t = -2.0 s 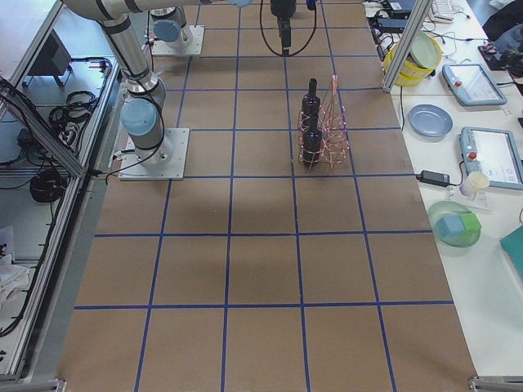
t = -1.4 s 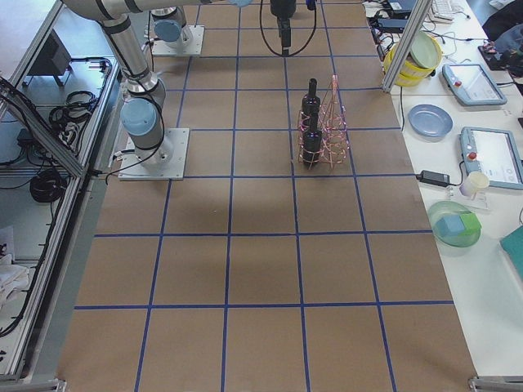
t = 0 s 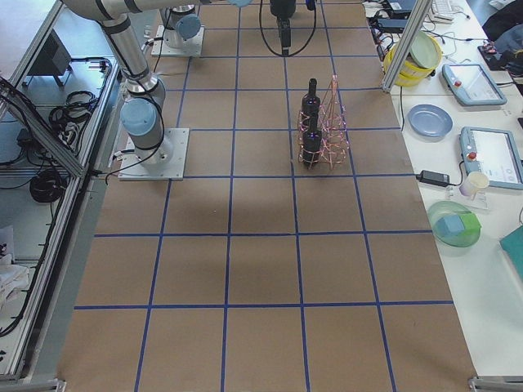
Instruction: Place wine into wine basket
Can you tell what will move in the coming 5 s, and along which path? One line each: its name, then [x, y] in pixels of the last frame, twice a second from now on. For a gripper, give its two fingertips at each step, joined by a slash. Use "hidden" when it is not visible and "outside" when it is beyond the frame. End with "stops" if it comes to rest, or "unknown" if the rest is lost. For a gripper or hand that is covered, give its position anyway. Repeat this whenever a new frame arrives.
dark wine bottle: hidden hidden hidden hidden hidden hidden hidden hidden [261, 37] [255, 43] [249, 48]
robot's left gripper: outside outside outside outside outside outside outside [279, 2]/[278, 5] [263, 20]/[262, 24] [253, 29]/[251, 33] [251, 32]/[250, 36]

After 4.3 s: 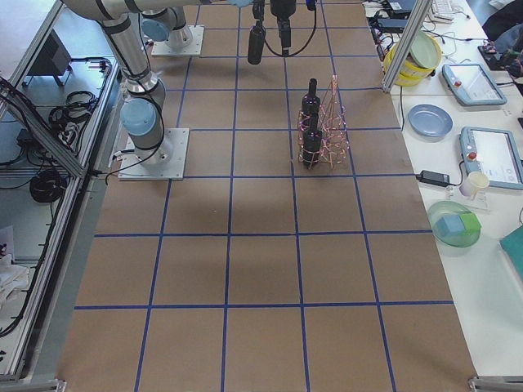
dark wine bottle: [257, 41] [251, 46] [248, 50] [248, 51] [249, 52] [249, 52] [247, 52] stops
robot's left gripper: [255, 27]/[253, 31] [251, 31]/[250, 35] [252, 33]/[251, 37] [255, 33]/[253, 37] [255, 34]/[253, 38] [254, 35]/[253, 39] [254, 35]/[252, 39] [252, 36]/[251, 40] [253, 33]/[251, 41] [254, 32]/[252, 40] [265, 6]/[264, 17]

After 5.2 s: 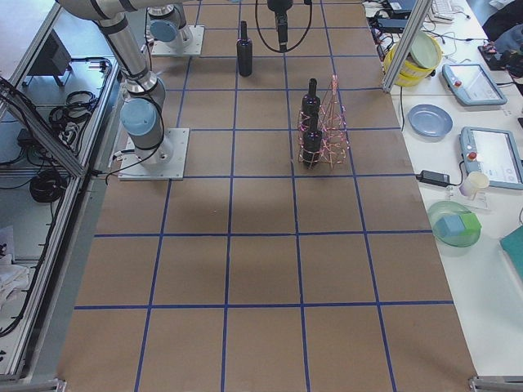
dark wine bottle: [244, 53] [244, 53] [244, 53] [244, 53] [244, 53] [244, 53] [244, 53] [244, 52] [247, 50] [254, 52] [264, 59]
robot's left gripper: outside/[269, 4] outside outside outside outside outside outside outside outside outside outside
robot's right gripper: [282, 34]/[284, 51] [278, 23]/[278, 39] [271, 10]/[267, 24] [253, 13]/[250, 25] [247, 24]/[245, 35] [246, 26]/[244, 38] [246, 31]/[245, 37] [245, 31]/[244, 36] [246, 28]/[245, 33] [257, 27]/[255, 31] [274, 34]/[271, 39]

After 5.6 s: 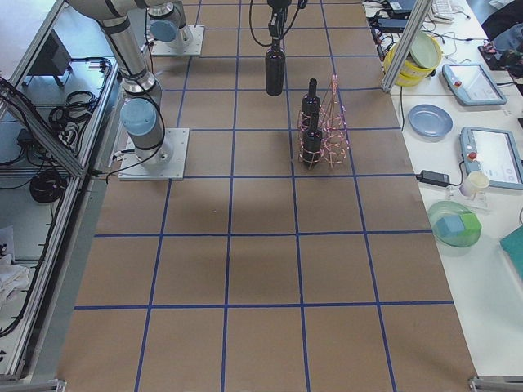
dark wine bottle: [275, 68] [289, 82] [302, 93] [312, 102] [315, 105] [317, 108] [317, 109] [316, 116] [315, 120] [314, 123] [314, 125]
robot's right gripper: [281, 43]/[278, 49] [292, 56]/[289, 62] [311, 66]/[309, 72] [320, 77]/[318, 83] [324, 81]/[322, 87] [325, 82]/[324, 88] [325, 82]/[324, 88] [323, 88]/[322, 95] [323, 97]/[321, 103] stops

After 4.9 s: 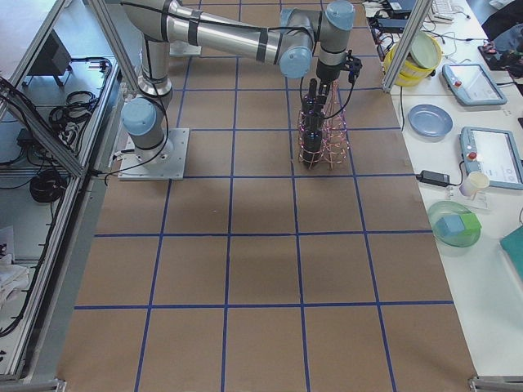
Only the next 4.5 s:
robot's right gripper: [322, 101]/[320, 107] [323, 91]/[320, 107] [308, 58]/[307, 74] [276, 24]/[278, 39] [273, 21]/[276, 36] [280, 25]/[281, 41] [283, 26]/[283, 42] [285, 32]/[284, 48] [288, 38]/[287, 55] [288, 37]/[286, 54]

